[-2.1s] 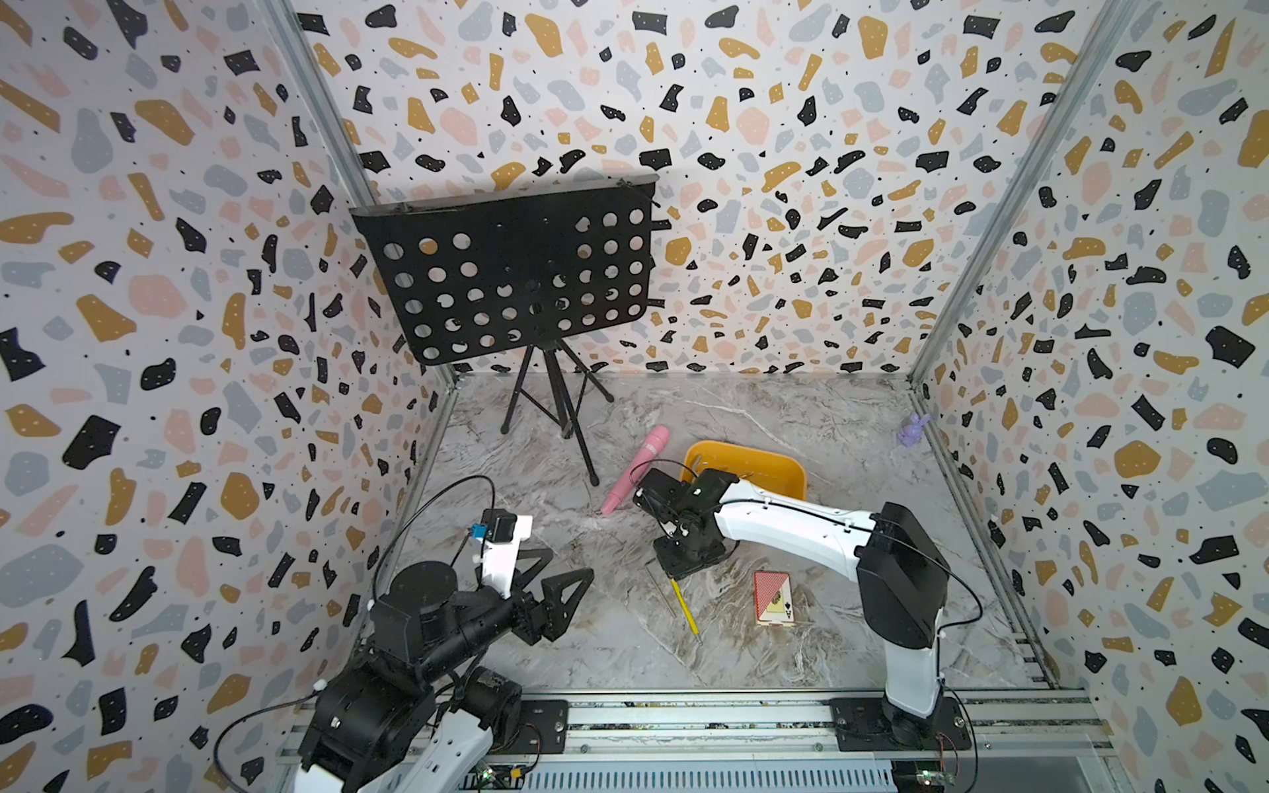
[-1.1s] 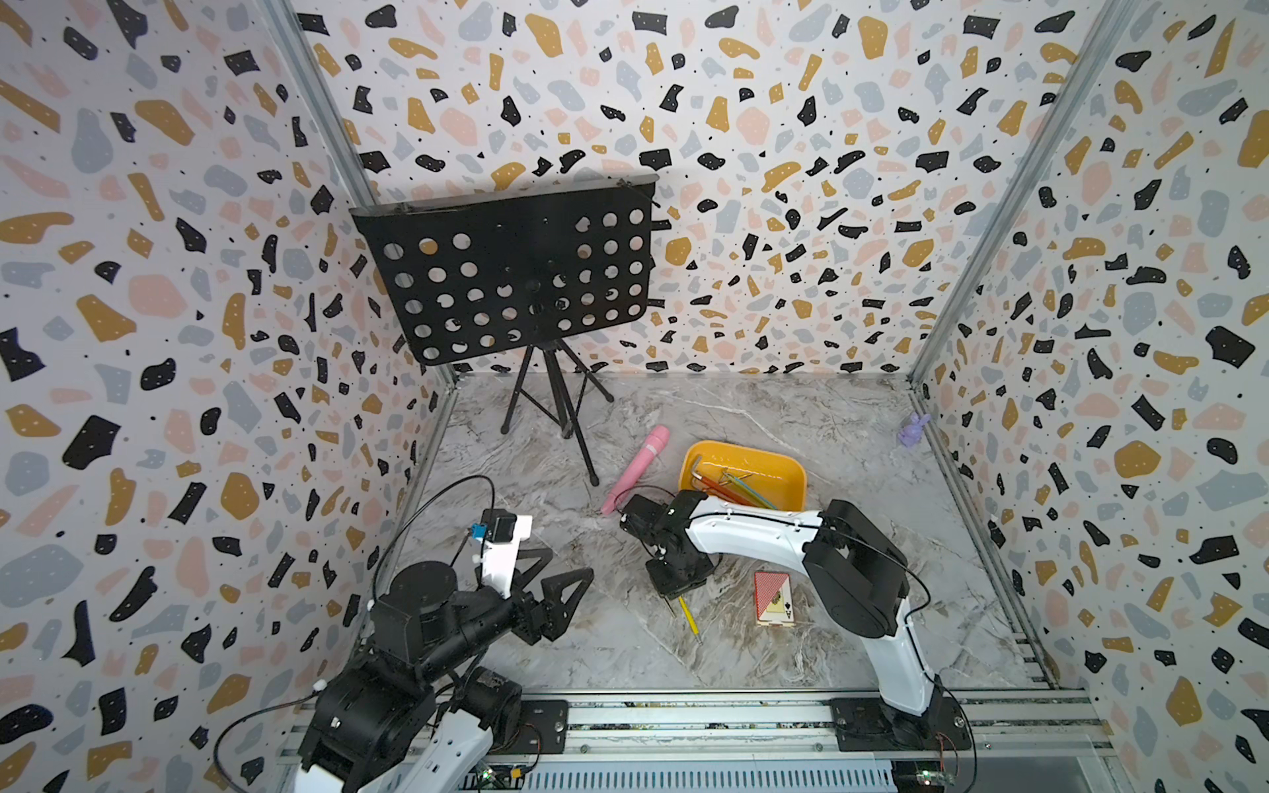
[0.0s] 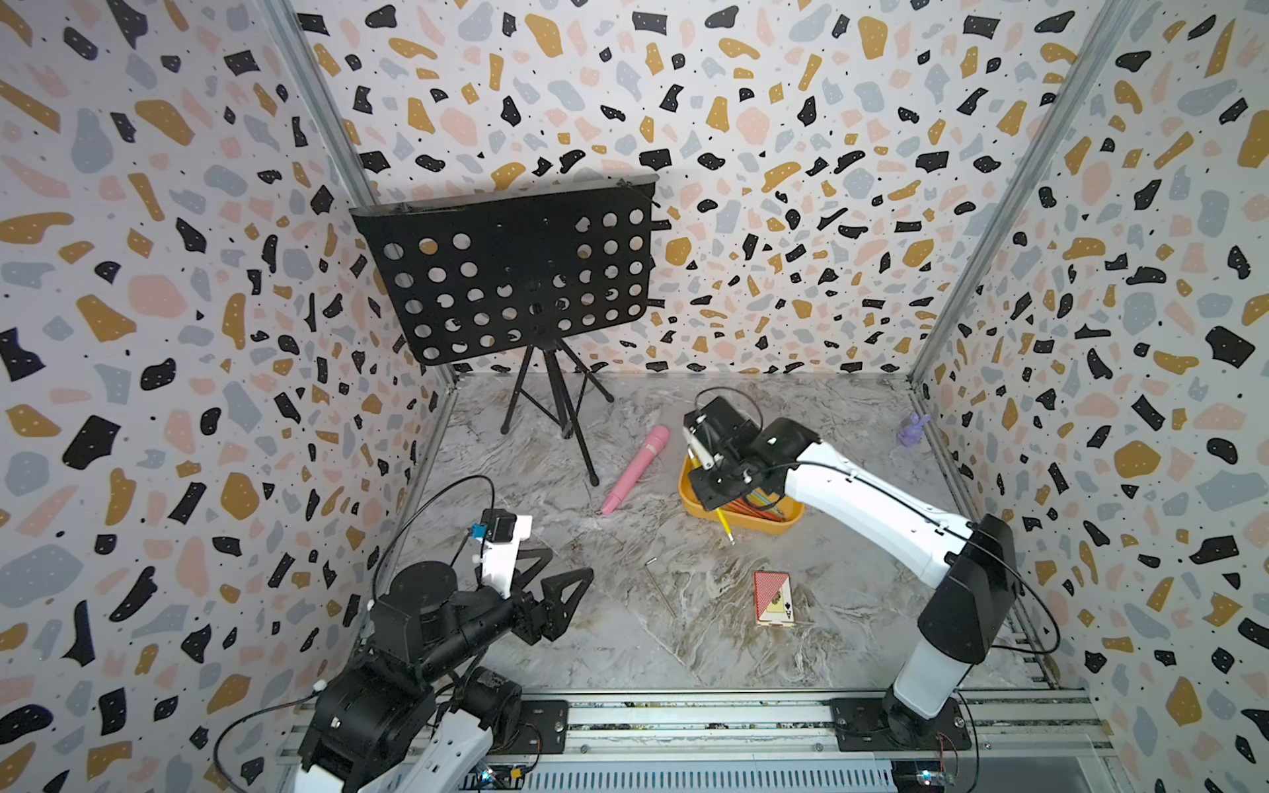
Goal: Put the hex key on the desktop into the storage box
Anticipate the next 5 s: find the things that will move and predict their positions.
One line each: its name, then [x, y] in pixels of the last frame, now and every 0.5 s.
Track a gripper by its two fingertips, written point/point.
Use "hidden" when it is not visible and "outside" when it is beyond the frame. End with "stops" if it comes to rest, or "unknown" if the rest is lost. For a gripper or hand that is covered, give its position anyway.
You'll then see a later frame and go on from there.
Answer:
yellow hex key: [720, 517] [766, 477] [754, 492] stops
right gripper: [710, 508]/[718, 504] [756, 473]/[764, 467] [743, 488]/[752, 482] [740, 490]/[752, 483] [737, 487]/[753, 479] [711, 503]/[728, 495] [654, 583]/[672, 575] [650, 586]/[667, 578] stops

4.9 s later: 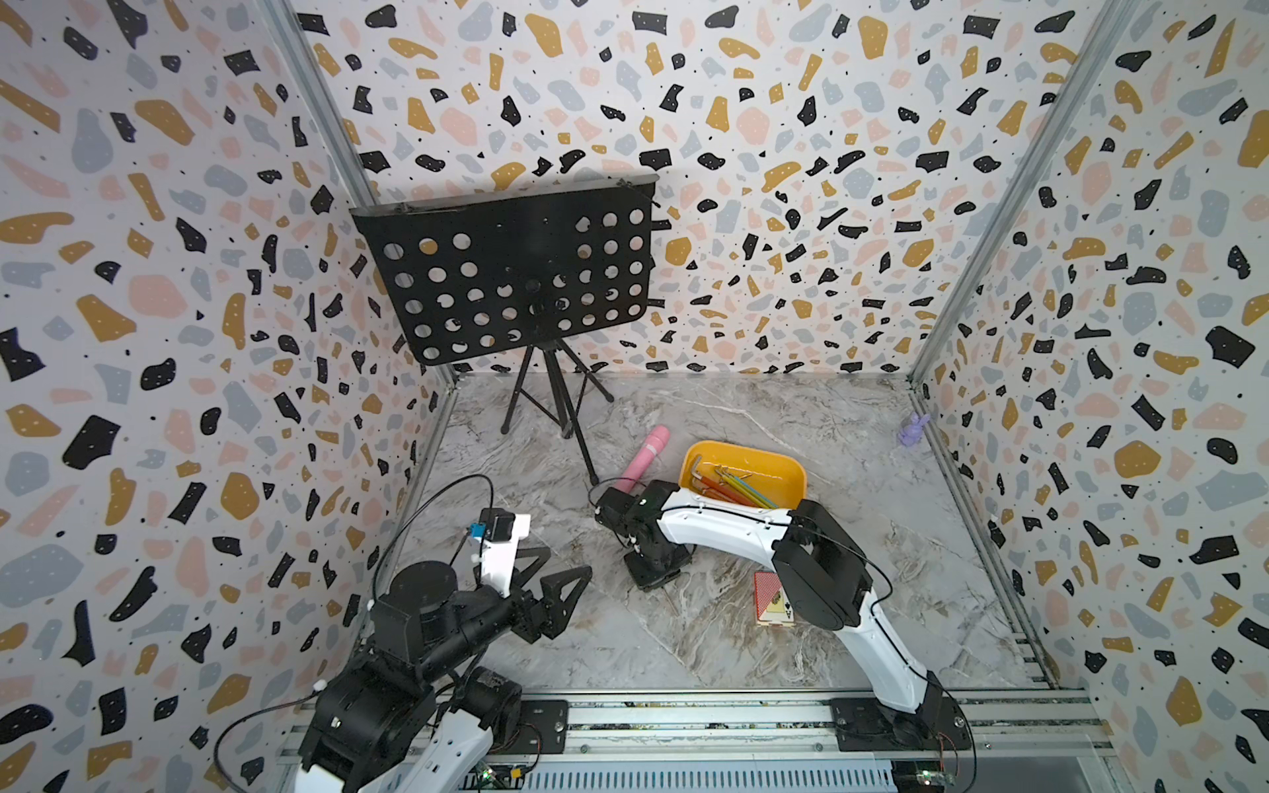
silver hex key: [660, 585] [660, 585] [658, 579] [716, 488] [754, 472] stops
left gripper: [547, 549]/[591, 569] [547, 549]/[591, 569] [547, 549]/[591, 569] [547, 549]/[591, 569] [547, 549]/[591, 569] [549, 549]/[592, 569] [551, 549]/[593, 569] [540, 532]/[586, 547] [520, 503]/[575, 512] [508, 488]/[568, 492] [509, 499]/[571, 503]
right gripper: [650, 585]/[660, 581] [650, 585]/[658, 581] [648, 579]/[656, 575] [708, 482]/[716, 478] [746, 466]/[754, 462] [741, 470]/[754, 464] [738, 470]/[754, 464] [762, 479]/[791, 475] [809, 495]/[860, 493] [841, 506]/[906, 506] [841, 506]/[904, 509]

